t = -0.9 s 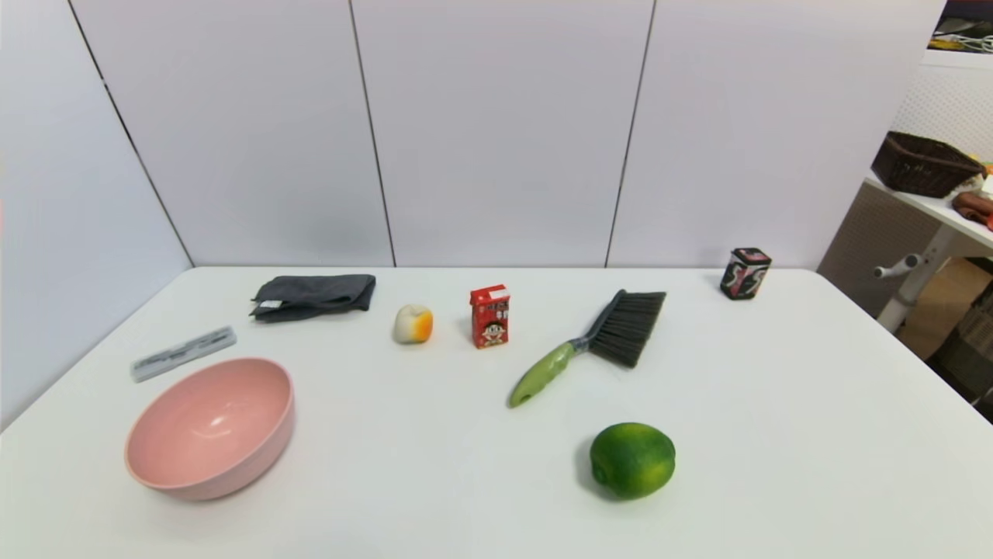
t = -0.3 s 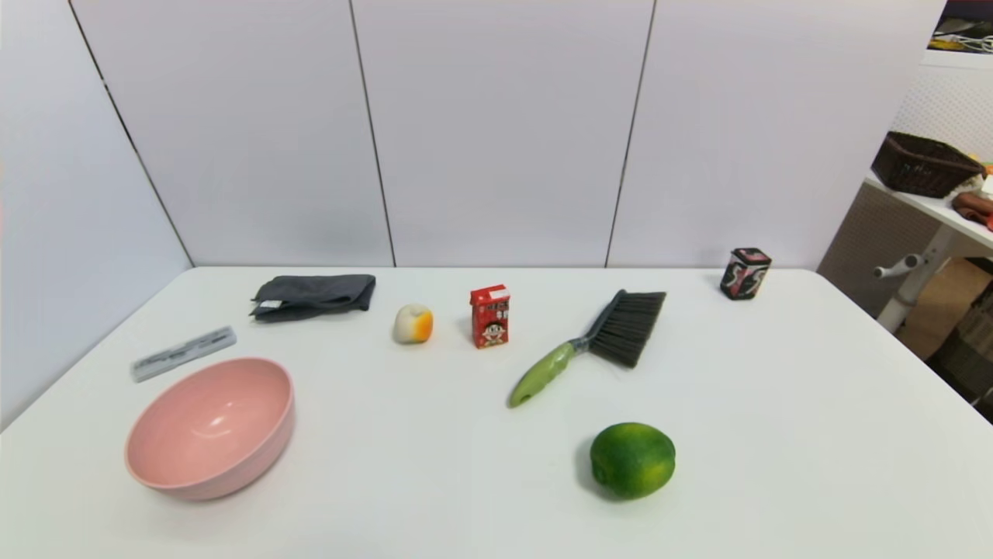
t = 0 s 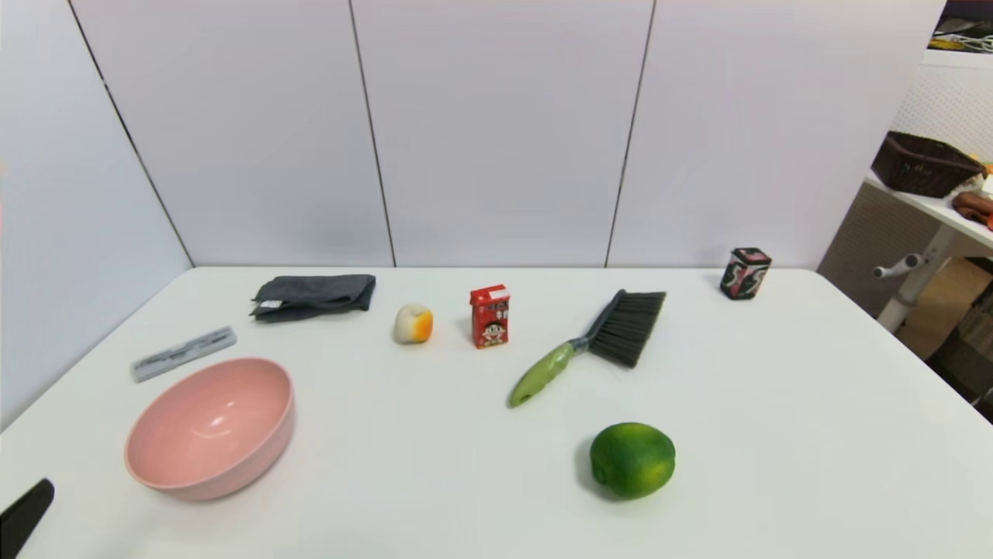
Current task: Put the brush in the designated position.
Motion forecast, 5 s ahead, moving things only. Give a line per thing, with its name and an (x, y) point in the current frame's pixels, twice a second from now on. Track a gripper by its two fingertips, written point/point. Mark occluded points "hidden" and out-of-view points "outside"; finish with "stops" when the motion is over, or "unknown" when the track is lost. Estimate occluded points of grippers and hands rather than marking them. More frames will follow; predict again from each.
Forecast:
green-handled black brush: (597, 342) (597, 342) (597, 342) (597, 342) (597, 342) (597, 342) (596, 337) (597, 318) (627, 294) (636, 183) (485, 61)
robot's left gripper: outside/(53, 501) (220, 330)/(297, 396) (467, 300)/(541, 363) (567, 283)/(635, 327) (562, 309)/(621, 348) (552, 325)/(607, 363) (550, 334)/(577, 357) (561, 326)/(572, 334) (592, 302)/(604, 311) (616, 204)/(632, 213) (421, 46)/(438, 58)

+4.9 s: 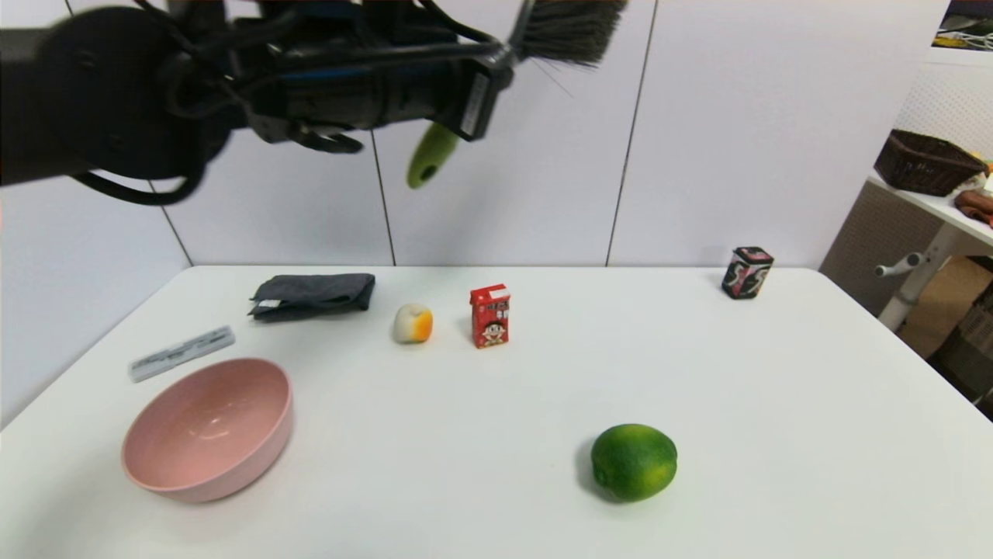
green-handled black brush: (532, 53) (356, 84) (301, 192) (292, 266) (286, 311) (282, 351) (281, 359) stops
robot's left gripper: (486, 66)/(503, 77) (300, 93)/(314, 105) (258, 209)/(265, 223) (262, 275)/(266, 288) (245, 321)/(248, 333) (251, 359)/(252, 371) (243, 319)/(247, 358) (133, 252)/(172, 298) outside/(104, 426) outside outside

